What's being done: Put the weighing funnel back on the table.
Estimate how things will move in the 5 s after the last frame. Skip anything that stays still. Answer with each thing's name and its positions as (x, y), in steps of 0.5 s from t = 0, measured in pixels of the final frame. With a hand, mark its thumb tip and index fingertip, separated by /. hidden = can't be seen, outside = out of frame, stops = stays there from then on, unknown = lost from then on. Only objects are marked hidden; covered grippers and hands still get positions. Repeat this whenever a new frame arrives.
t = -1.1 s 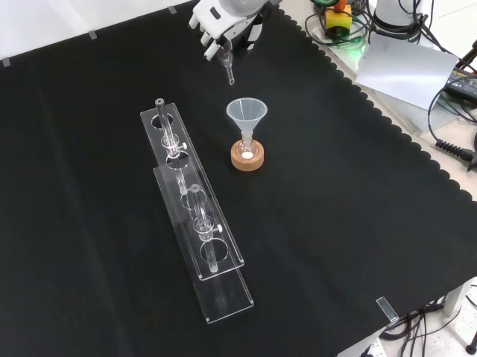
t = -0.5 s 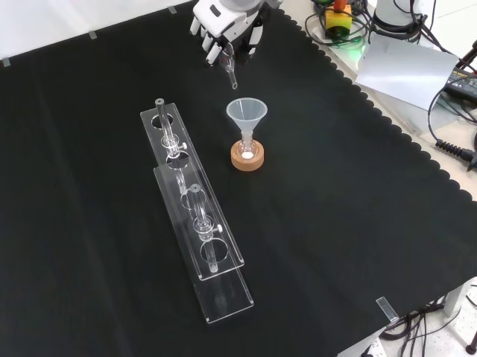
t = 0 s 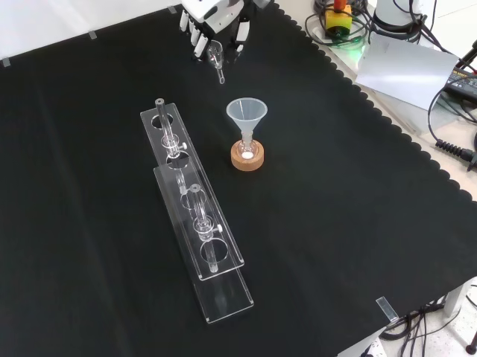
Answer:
glass weighing funnel: (217, 59) (212, 62) (207, 67) (203, 73) (201, 87) (200, 99) (198, 108) (195, 115) (195, 118) (194, 120) (194, 122)
white robot hand: (234, 61)/(200, 62) (228, 64)/(197, 65) (223, 70)/(193, 70) (218, 77)/(189, 76) (215, 91)/(187, 89) (214, 103)/(187, 101) (211, 112)/(185, 110) (207, 119)/(181, 116) (206, 122)/(180, 118) (206, 123)/(180, 120) (207, 125)/(180, 123)

